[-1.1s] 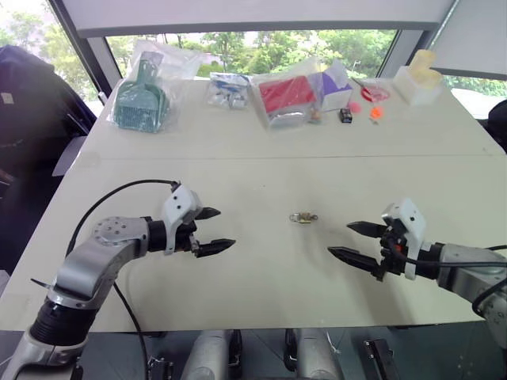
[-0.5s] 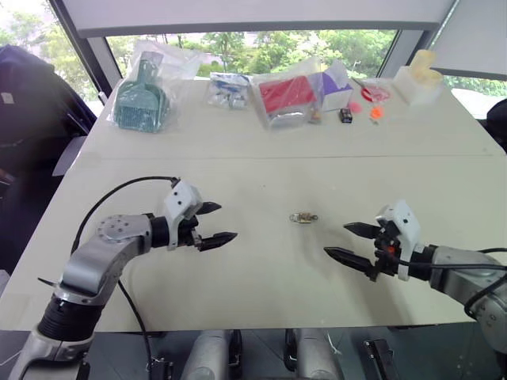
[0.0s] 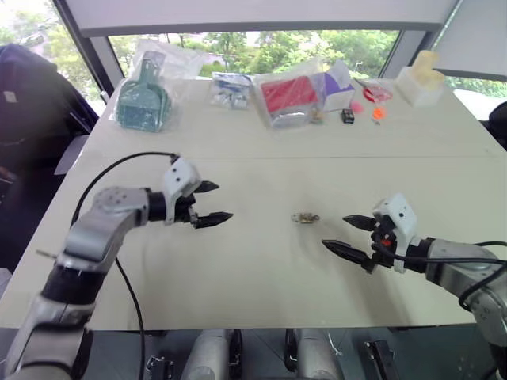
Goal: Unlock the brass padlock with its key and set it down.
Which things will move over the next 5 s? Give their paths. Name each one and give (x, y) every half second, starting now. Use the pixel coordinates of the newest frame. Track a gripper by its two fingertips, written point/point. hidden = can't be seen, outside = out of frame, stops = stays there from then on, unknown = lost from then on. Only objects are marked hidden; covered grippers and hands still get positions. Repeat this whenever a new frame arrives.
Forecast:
brass padlock: (303, 218) (307, 218) (307, 218) (308, 222) (289, 198) (294, 161) (298, 157) (300, 152) (300, 148) (299, 144) (313, 146)
small metal key: (315, 218) (320, 218) (319, 218) (322, 223) (302, 198) (308, 160) (312, 157) (314, 152) (316, 146) (316, 142) (331, 146)
left gripper: (219, 186)/(234, 215) (264, 192)/(273, 217) (306, 212)/(312, 230) (314, 218)/(318, 230) (297, 193)/(299, 204) (303, 155)/(305, 170) (308, 150)/(311, 165) (310, 144)/(312, 160) (311, 139)/(311, 155) (311, 135)/(310, 151) (326, 138)/(320, 158)
right gripper: (342, 218)/(322, 241) (357, 225)/(331, 244) (370, 228)/(340, 243) (363, 226)/(333, 241) (343, 200)/(320, 204) (318, 164)/(314, 148) (313, 161)/(309, 149) (314, 154)/(312, 146) (318, 153)/(315, 142) (323, 157)/(319, 142) (312, 157)/(309, 145)

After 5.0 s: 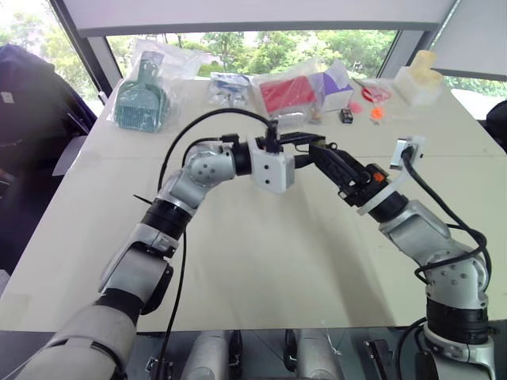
brass padlock: (313, 146) (311, 152) (307, 161) (304, 165) (301, 165) stops
small metal key: (331, 146) (329, 151) (323, 160) (319, 164) (316, 164) stops
left gripper: (326, 138)/(320, 158) (325, 141)/(320, 163) (306, 140)/(305, 173) (292, 137)/(294, 174) (291, 132)/(293, 168) (291, 126)/(295, 162) (279, 120)/(287, 155) (269, 126)/(278, 159) (276, 142)/(283, 174) (286, 133)/(294, 165) (276, 138)/(284, 169)
right gripper: (312, 157)/(309, 145) (309, 157)/(308, 150) (308, 166)/(306, 159) (307, 169)/(304, 163) (305, 169)/(301, 162) (302, 170)/(298, 163) stops

